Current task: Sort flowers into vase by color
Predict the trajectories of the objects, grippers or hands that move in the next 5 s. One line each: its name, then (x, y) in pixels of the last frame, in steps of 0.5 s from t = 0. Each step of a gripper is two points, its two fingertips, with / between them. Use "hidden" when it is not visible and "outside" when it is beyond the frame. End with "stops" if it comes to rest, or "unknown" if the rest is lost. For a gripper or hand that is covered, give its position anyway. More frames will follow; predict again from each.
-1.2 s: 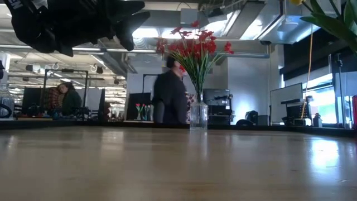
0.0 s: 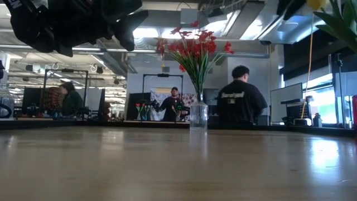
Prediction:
yellow tulip with green leaves: (338, 22) (337, 23) (332, 28) (333, 28) (336, 25) stops
robot's left gripper: (146, 12)/(140, 3) (144, 10)/(136, 2) (143, 9)/(136, 1) outside outside outside outside (135, 14)/(124, 6) (130, 45)/(126, 40) (104, 42)/(97, 37) (85, 37)/(77, 31)
robot's right gripper: (278, 16)/(285, 21) (284, 8)/(290, 12) (280, 31)/(285, 37) (278, 27)/(279, 30) (300, 18)/(300, 18) (284, 49)/(285, 49) (278, 68)/(278, 68) (272, 69)/(272, 69) stops

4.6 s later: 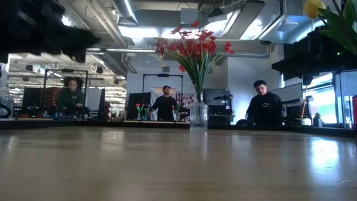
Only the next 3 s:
robot's left gripper: (101, 42)/(94, 37) (83, 36)/(74, 30) (91, 47)/(84, 42) stops

